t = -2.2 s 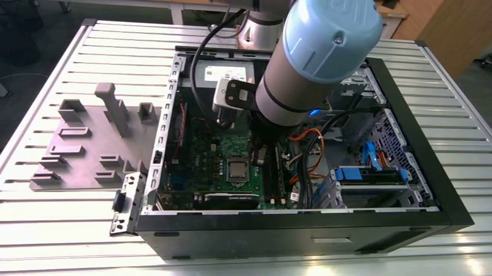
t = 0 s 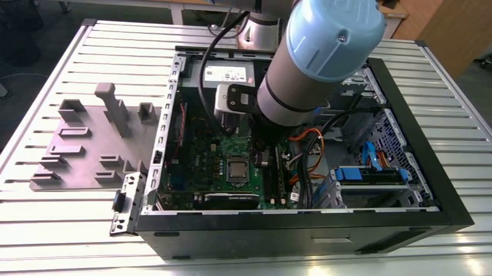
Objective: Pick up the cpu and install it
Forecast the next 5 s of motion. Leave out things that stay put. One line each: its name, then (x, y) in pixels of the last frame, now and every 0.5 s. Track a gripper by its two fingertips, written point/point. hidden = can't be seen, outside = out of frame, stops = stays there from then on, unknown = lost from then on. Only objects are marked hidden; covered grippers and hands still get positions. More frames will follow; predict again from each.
gripper: (254, 152)/(254, 152) (256, 152)/(256, 152) (256, 152)/(256, 152) (255, 152)/(255, 152) (256, 153)/(256, 154) (256, 156)/(256, 156) (256, 157)/(256, 157) (255, 159)/(255, 159) (255, 161)/(255, 162) (255, 164)/(255, 165) (255, 167)/(255, 168)

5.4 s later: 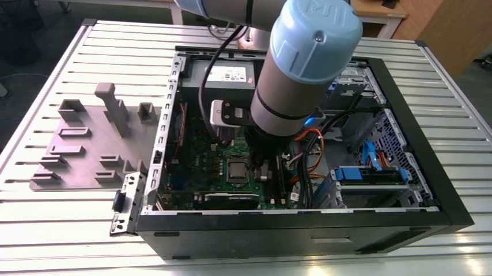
gripper: (255, 170)/(255, 170) (255, 172)/(255, 172) (255, 174)/(255, 175) (255, 175)/(255, 175) (255, 177)/(255, 178) stops

